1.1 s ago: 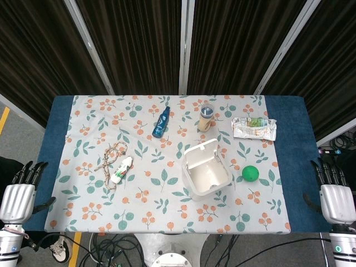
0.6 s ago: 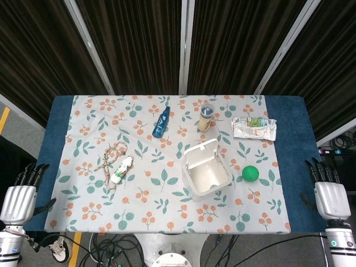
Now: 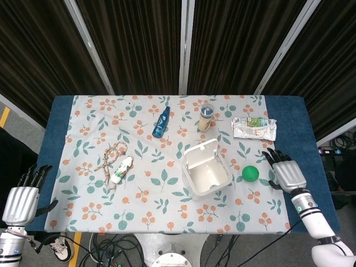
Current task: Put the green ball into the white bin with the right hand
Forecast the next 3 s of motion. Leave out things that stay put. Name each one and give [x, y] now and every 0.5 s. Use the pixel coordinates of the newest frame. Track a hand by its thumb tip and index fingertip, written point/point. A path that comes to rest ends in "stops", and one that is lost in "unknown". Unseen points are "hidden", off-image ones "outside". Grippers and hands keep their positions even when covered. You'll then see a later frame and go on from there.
green ball: [250, 174] [250, 174] [250, 174] [250, 164] [227, 168] [208, 174] [207, 172]
right robot hand: [270, 182]/[263, 152] [254, 184]/[243, 156] [250, 182]/[244, 165] [250, 175]/[243, 155] [228, 178]/[218, 160] [219, 183]/[202, 156] [255, 179]/[248, 147]

